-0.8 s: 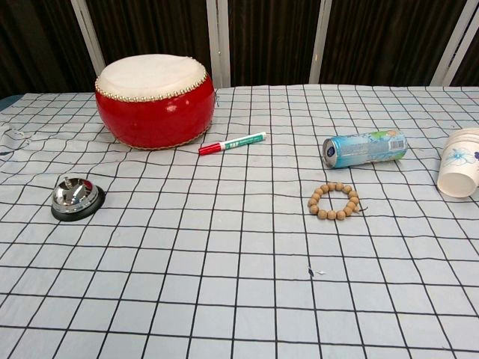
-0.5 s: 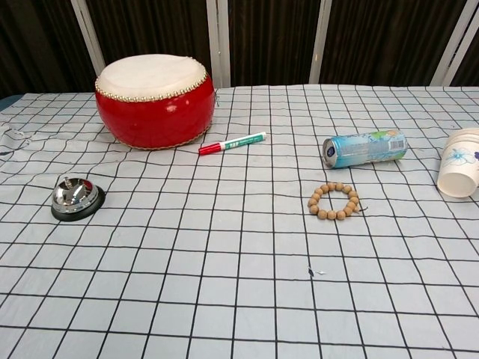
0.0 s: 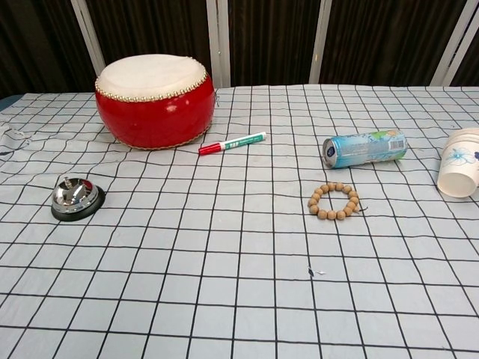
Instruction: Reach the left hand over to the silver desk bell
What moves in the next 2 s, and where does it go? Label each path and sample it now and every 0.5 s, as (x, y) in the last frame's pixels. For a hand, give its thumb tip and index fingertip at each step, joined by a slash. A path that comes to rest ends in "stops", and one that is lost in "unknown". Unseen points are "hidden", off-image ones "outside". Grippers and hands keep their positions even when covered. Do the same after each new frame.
five-fingered robot hand: outside outside (12, 168)/(60, 138) (66, 185)/(106, 167) (71, 189)/(113, 171)

